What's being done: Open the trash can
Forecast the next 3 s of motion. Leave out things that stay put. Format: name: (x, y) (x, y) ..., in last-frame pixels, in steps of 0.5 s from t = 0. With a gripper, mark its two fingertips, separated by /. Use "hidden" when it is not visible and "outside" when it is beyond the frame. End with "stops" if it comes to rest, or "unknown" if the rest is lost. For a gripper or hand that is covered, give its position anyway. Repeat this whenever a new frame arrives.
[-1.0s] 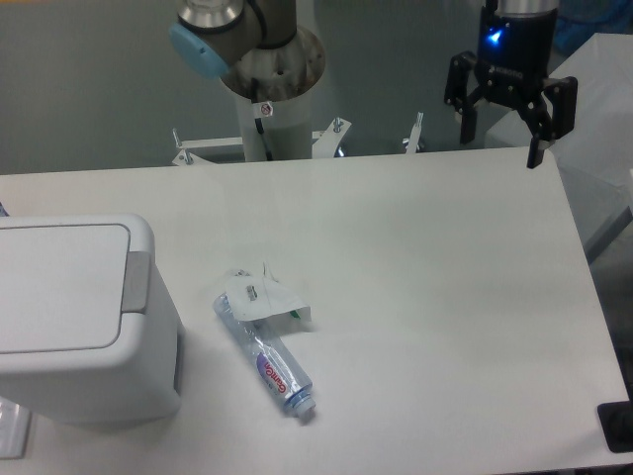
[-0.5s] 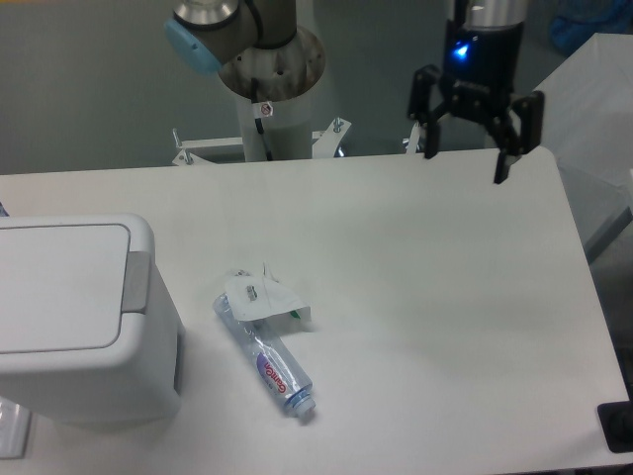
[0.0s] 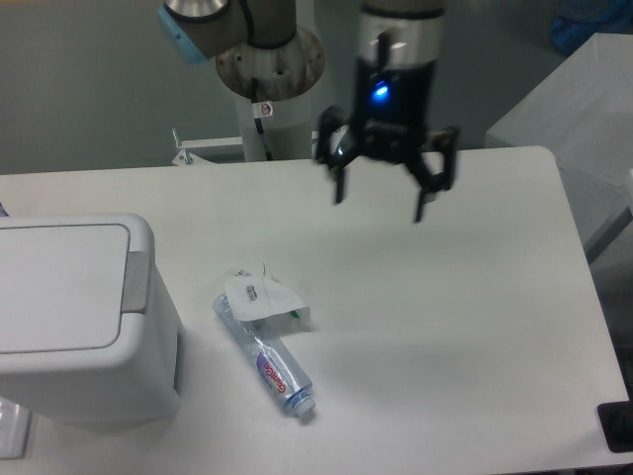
gripper: (396, 233)/(321, 217) (289, 295)/(210, 284) (233, 314)/(154, 305) (208, 319)/(129, 309) (204, 321)/(125, 311) (204, 325)/(125, 315) (205, 327)/(127, 317)

